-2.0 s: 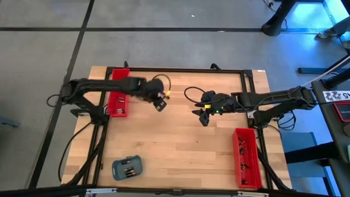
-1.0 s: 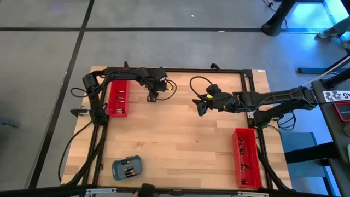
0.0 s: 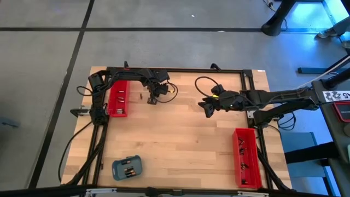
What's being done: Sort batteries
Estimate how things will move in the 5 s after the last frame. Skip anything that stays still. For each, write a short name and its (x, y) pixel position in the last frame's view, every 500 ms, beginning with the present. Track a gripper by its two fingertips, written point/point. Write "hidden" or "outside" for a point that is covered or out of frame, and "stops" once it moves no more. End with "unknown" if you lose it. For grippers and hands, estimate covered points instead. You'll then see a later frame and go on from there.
small dark battery: (141, 96) (129, 99) stops
robot's left gripper: (159, 96)/(159, 96) (181, 98)/(181, 98) (200, 99)/(200, 99) (201, 102)/(201, 102) (202, 101)/(202, 101) (203, 99)/(202, 99) (202, 95)/(202, 97) (199, 100)/(199, 102) stops
robot's right gripper: (198, 103)/(202, 100) (201, 117)/(204, 112) (192, 110)/(194, 106) (196, 106)/(196, 102) (196, 106)/(196, 104) (196, 106)/(196, 105) (206, 110)/(206, 109) (240, 148)/(240, 148) (248, 157)/(248, 156) (244, 155)/(245, 154) (243, 154)/(244, 153)

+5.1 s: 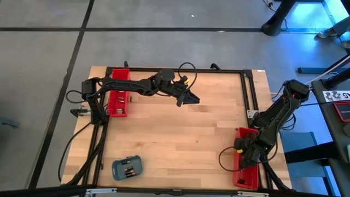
small dark battery: (238, 130) (240, 125) (241, 123) (241, 121) hidden hidden hidden hidden hidden (241, 122) (241, 122)
robot's left gripper: (199, 100)/(199, 102) (199, 100)/(199, 102) (199, 100)/(199, 102) (201, 99)/(200, 101) (182, 94)/(184, 98) (151, 81)/(155, 83) (152, 81)/(155, 83) (151, 85)/(154, 86) (151, 88)/(151, 88) (163, 80)/(163, 80) (184, 87)/(184, 87)
robot's right gripper: (244, 154)/(244, 153) (243, 154)/(243, 152) (242, 154)/(243, 150) (246, 157)/(246, 151) (220, 126)/(223, 122) (211, 112)/(215, 109) (209, 112)/(213, 108) (209, 112)/(213, 109) (209, 113)/(213, 110) (215, 111)/(218, 107) (209, 109)/(212, 105)

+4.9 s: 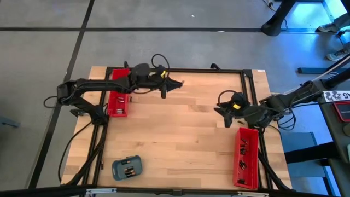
black and copper battery: (182, 83) (185, 96) (185, 97) (184, 98) (195, 105) (216, 121) hidden hidden hidden hidden hidden
robot's left gripper: (182, 85)/(182, 85) (185, 98)/(185, 98) (185, 98)/(185, 99) (185, 99)/(185, 99) (186, 96)/(185, 98) (186, 96)/(185, 99) (185, 90)/(185, 93) (185, 87)/(185, 89) stops
robot's right gripper: (215, 108)/(217, 105) (195, 97)/(197, 90) (183, 100)/(183, 94) (181, 99)/(181, 97) (186, 96)/(186, 95) (212, 119)/(212, 118) (239, 156)/(239, 155) (243, 161)/(243, 160) (242, 158)/(242, 157) (243, 159)/(243, 158) (243, 161)/(243, 157)

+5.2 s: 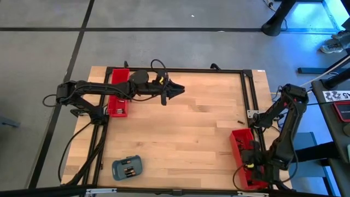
robot's left gripper: (185, 88)/(185, 91) (172, 81)/(174, 85) (160, 81)/(165, 84) (153, 83)/(158, 86) (154, 88)/(159, 91) (155, 89)/(158, 90) (163, 88)/(167, 92) (159, 79)/(164, 81) (159, 87)/(162, 88) (162, 90)/(163, 90) (172, 91)/(173, 91)
robot's right gripper: (244, 166)/(244, 159) (238, 146)/(242, 136) (221, 104)/(229, 98) (211, 104)/(219, 98) (208, 104)/(216, 98) (207, 106)/(215, 100) (208, 106)/(216, 100) (208, 105)/(216, 99) (208, 105)/(216, 99) (209, 105)/(217, 99) (212, 113)/(216, 104)

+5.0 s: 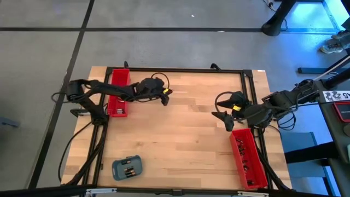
black and copper battery: hidden (179, 91) (182, 85) (183, 84) (183, 85) (183, 86) (184, 86) (194, 88) hidden hidden hidden
robot's left gripper: (172, 91)/(172, 91) (179, 91)/(179, 92) (183, 85)/(183, 85) (183, 83)/(183, 84) (183, 86)/(183, 88) (183, 87)/(183, 88) (184, 84)/(183, 87) (184, 84)/(185, 90) (184, 86)/(185, 91) stops
robot's right gripper: (212, 113)/(217, 104) (196, 108)/(199, 99) (188, 90)/(189, 82) (184, 86)/(185, 81) (184, 83)/(184, 79) (181, 87)/(181, 84) (182, 85)/(182, 84) (197, 87)/(197, 87) (230, 133)/(230, 133) (241, 157)/(241, 157) (247, 159)/(247, 159)

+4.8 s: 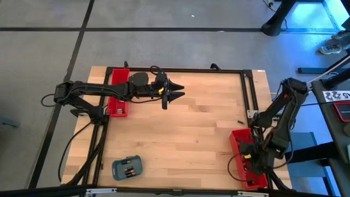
robot's left gripper: (184, 88)/(185, 93) (184, 87)/(185, 92) (184, 86)/(185, 91) (184, 86)/(185, 91) (184, 86)/(185, 92) (177, 96)/(178, 101) (153, 100)/(157, 101) (137, 99)/(140, 101) (125, 99)/(128, 102) (130, 98)/(133, 100) (130, 96)/(137, 99)
robot's right gripper: (245, 159)/(246, 158) (245, 159)/(245, 159) (242, 163)/(242, 161) (246, 163)/(246, 157) (248, 157)/(248, 149) (220, 115)/(225, 109) (198, 102)/(203, 96) stops

